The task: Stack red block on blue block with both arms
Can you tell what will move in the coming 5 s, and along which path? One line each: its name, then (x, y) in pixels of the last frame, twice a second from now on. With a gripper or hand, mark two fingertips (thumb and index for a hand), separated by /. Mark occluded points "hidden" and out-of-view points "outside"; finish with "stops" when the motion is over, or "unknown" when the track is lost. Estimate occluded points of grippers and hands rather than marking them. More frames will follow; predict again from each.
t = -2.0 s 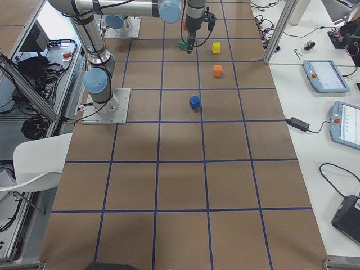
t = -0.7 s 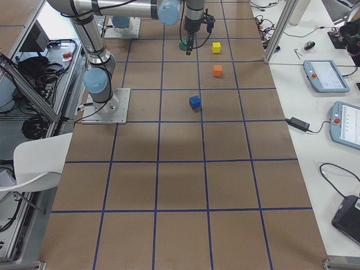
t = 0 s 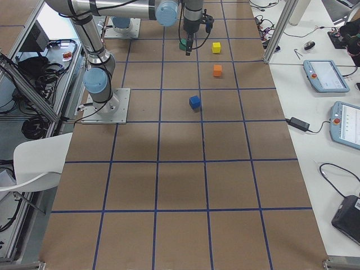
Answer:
robot's left gripper: (183, 17)/(185, 24) (184, 21)/(186, 27) (187, 21)/(188, 25) (193, 26)/(192, 30) (199, 37)/(199, 41) (198, 53)/(198, 57) (197, 57)/(198, 61) (200, 51)/(201, 58) (205, 27)/(206, 34) outside/(197, 2) outside
robot's right gripper: (189, 44)/(188, 55) (189, 43)/(189, 55) (189, 43)/(189, 55) (190, 43)/(189, 55) (190, 44)/(189, 55) (190, 44)/(189, 55) (190, 44)/(189, 56) (188, 45)/(187, 56) (189, 44)/(188, 56) (198, 47)/(198, 59) (204, 47)/(204, 58)

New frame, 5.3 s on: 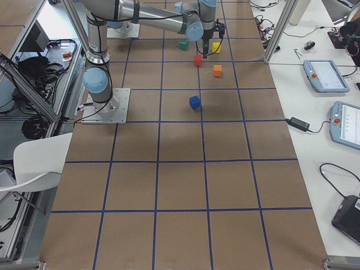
red block: (197, 60) (197, 60) (197, 60) (197, 60) (197, 60) (198, 59) (200, 55) (200, 57) (197, 69) (195, 82) (194, 89)
robot's right gripper: (204, 48)/(204, 58) (202, 50)/(202, 60) (199, 53)/(200, 63) (198, 54)/(198, 64) (197, 54)/(197, 64) (198, 56)/(198, 64) (200, 53)/(201, 59) (202, 50)/(201, 56) (198, 65)/(199, 72) (195, 79)/(196, 86) (196, 88)/(198, 94)

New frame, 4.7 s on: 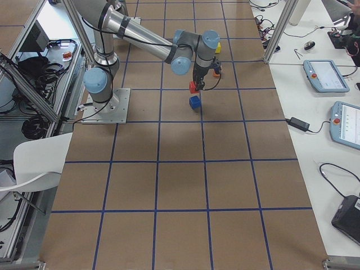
red block: (194, 87) (195, 91) (195, 94) stops
human hand: outside outside outside outside outside outside outside outside outside (330, 8)/(329, 3) (326, 14)/(324, 9)
robot's right gripper: (195, 84)/(197, 91) (196, 89)/(198, 95) (195, 93)/(198, 100) (195, 93)/(198, 100) (195, 93)/(198, 100) (195, 91)/(199, 101) (195, 87)/(200, 99) (191, 70)/(193, 82) (188, 52)/(186, 63) (185, 46)/(183, 57) (185, 45)/(183, 56)

